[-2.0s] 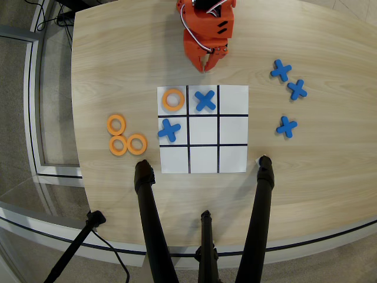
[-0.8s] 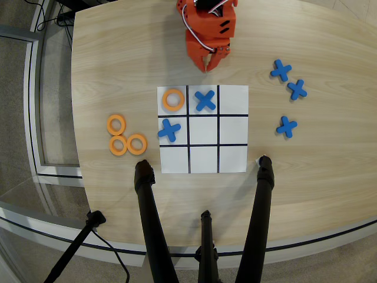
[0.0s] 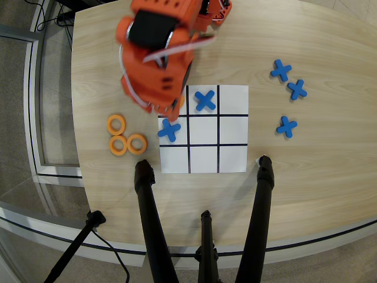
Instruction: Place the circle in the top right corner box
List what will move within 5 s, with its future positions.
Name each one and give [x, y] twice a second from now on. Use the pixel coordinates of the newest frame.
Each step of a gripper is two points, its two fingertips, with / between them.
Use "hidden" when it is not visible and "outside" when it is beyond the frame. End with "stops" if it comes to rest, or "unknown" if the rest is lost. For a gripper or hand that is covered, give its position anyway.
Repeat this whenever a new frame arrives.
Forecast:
gripper: [155, 110]/[171, 117] [142, 139]/[158, 149] [141, 147]/[157, 157] [141, 146]/[157, 156] [142, 144]/[158, 154] [142, 139]/[155, 147] [145, 129]/[157, 137] [142, 115]/[153, 122] [137, 99]/[148, 106] [130, 80]/[142, 86] [132, 75]/[134, 75]

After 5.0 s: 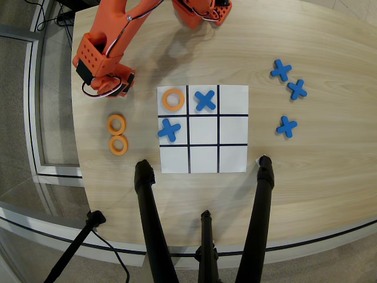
gripper: [132, 75]/[134, 75] [146, 115]/[148, 116] [180, 154]/[182, 155] [182, 162]/[184, 163] [182, 161]/[189, 164] [170, 173]/[182, 178] [202, 78]/[214, 79] [200, 67]/[200, 67] [147, 18]/[147, 18] stops

